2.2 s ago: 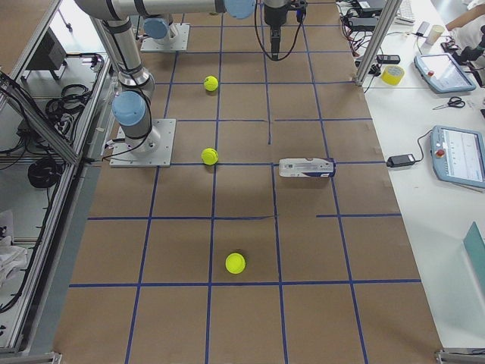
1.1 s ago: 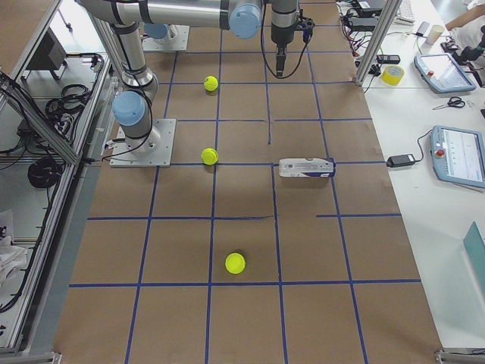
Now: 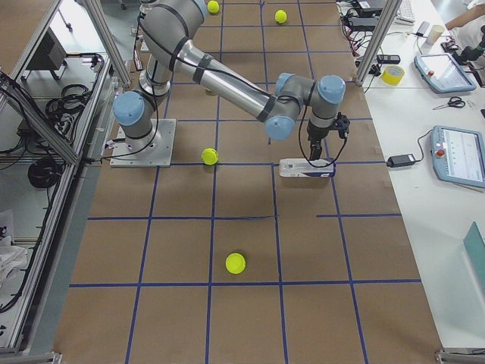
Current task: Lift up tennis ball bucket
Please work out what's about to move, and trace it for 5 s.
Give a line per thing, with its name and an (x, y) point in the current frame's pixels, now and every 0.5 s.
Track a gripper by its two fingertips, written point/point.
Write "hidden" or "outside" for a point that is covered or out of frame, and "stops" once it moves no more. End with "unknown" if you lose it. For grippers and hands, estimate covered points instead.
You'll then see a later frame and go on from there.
white tennis ball can: (307, 168) (307, 168) (307, 167) (307, 167) (308, 167) (308, 165) (310, 158) (307, 126) (302, 83) (290, 65) (283, 62)
robot's right gripper: (310, 141)/(312, 160) (311, 153)/(313, 171) (309, 159)/(312, 177) (306, 161)/(309, 179) (306, 163)/(308, 179) (307, 163)/(310, 176) (307, 154)/(314, 166) (307, 117)/(318, 125) (298, 81)/(311, 84) (282, 63)/(296, 62) (272, 61)/(285, 59)

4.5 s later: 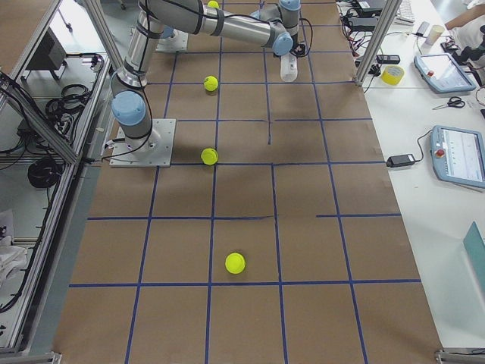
white tennis ball can: (289, 64) (283, 62) (277, 60) stops
robot's left gripper: outside outside outside outside outside outside outside outside (266, 12)/(267, 16) (271, 29)/(273, 30) (272, 38)/(276, 38)
robot's right gripper: (281, 62)/(295, 61) (272, 61)/(285, 59) (269, 61)/(281, 59) (268, 62)/(282, 60) (267, 61)/(283, 58) (269, 54)/(286, 52) (275, 44)/(295, 44) (282, 37)/(303, 41) (270, 33)/(288, 42) (270, 34)/(282, 46) (271, 36)/(276, 50)

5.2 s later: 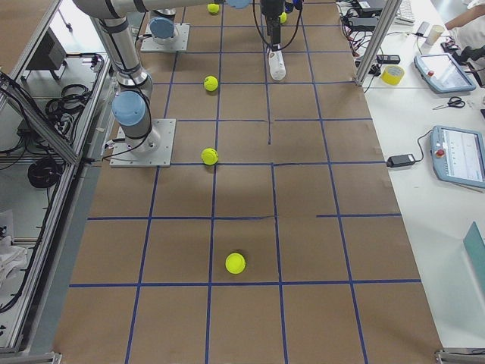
white tennis ball can: (276, 61) (276, 61) (276, 61) (281, 55) (284, 48) (287, 41) stops
robot's left gripper: (272, 41)/(276, 41) (270, 47)/(274, 47) (272, 49)/(273, 49) (278, 40)/(280, 40) (286, 29)/(286, 29) (289, 24)/(289, 24) (288, 27)/(288, 27) (286, 30)/(286, 30) (285, 27)/(286, 34) (285, 14)/(286, 23) outside

